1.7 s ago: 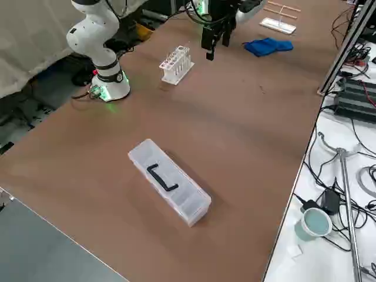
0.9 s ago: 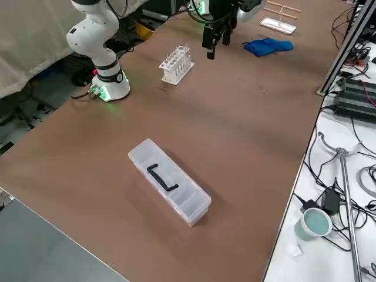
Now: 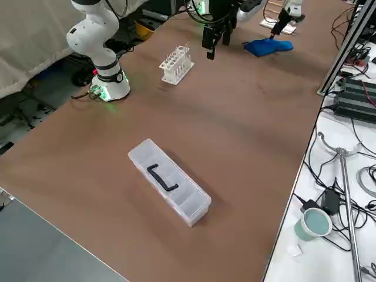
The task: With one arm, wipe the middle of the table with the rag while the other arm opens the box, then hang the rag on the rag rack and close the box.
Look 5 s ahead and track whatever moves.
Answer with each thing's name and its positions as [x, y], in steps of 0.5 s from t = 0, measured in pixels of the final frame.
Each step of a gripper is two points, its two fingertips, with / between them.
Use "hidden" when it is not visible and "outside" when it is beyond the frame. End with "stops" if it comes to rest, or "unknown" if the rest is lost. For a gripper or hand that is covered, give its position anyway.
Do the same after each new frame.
blue rag: [268, 46] [264, 48] [260, 50] [254, 55] [244, 65] [246, 72] [252, 72] [259, 69] [266, 66] stops
clear plastic box with black handle: [170, 182] [170, 182] [170, 182] [170, 182] [170, 182] [170, 182] [170, 182] [170, 182] [170, 182] [165, 186] [161, 190]
left gripper: [210, 59]/[226, 45] [210, 59]/[226, 45] [210, 59]/[226, 45] [210, 64]/[225, 51] [210, 79]/[225, 64] [196, 110]/[212, 97] [187, 133]/[203, 121] [182, 148]/[198, 135] [177, 163]/[193, 150] [158, 177]/[173, 164] [138, 192]/[154, 178]
right gripper: [270, 40]/[273, 39] [266, 44]/[269, 43] [263, 48]/[265, 46] [255, 54]/[258, 53] [241, 63]/[244, 62] [247, 69]/[250, 68] [255, 69]/[258, 68] [260, 66]/[264, 65] [266, 63]/[270, 62] [268, 61]/[272, 60] [270, 59]/[274, 58]

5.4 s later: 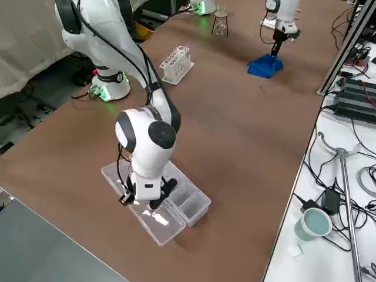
blue rag: [265, 66] [272, 44] [279, 23] [285, 6] [286, 7] [287, 8] [286, 9] stops
clear plastic box with black handle: [157, 193] [157, 193] [157, 193] [157, 193] [157, 193] [157, 193] [158, 192] [159, 191] [161, 188] [169, 182] [175, 178]
left gripper: [123, 203]/[139, 189] [153, 160]/[168, 144] [182, 117]/[198, 100] [199, 88]/[212, 70] [162, 115]/[163, 100] [125, 142]/[114, 129] [123, 159]/[112, 145] [121, 177]/[109, 162] [124, 187]/[113, 172] [150, 169]/[139, 153] [166, 156]/[156, 140]

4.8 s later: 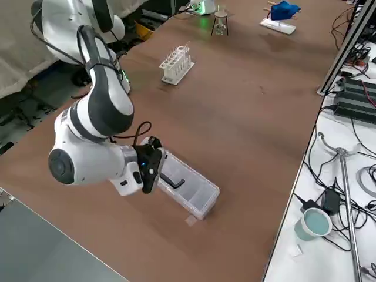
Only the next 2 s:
left gripper: [165, 157]/[155, 142] [166, 154]/[157, 138] [175, 136]/[170, 120] [196, 96]/[199, 80] [216, 55]/[228, 41]

